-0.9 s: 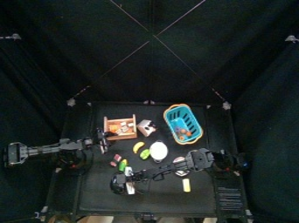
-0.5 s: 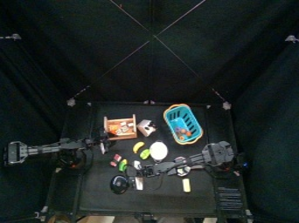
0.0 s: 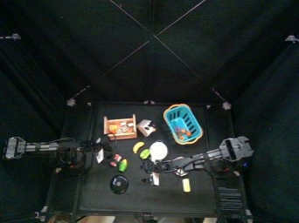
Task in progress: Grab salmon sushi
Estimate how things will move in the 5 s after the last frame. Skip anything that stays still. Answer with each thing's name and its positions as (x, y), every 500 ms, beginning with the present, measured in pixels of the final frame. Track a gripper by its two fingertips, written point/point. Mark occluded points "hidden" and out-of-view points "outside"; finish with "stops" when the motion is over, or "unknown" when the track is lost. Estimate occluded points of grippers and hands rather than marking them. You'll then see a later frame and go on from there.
left gripper: (114, 158)/(114, 155) (109, 164)/(109, 160) (108, 164)/(109, 160) (109, 165)/(110, 161) (107, 166)/(109, 161) (107, 165)/(111, 158) (109, 166)/(113, 159) (112, 167)/(116, 160) stops
right gripper: (142, 181)/(141, 167) (145, 179)/(145, 165) (147, 176)/(147, 162) stops

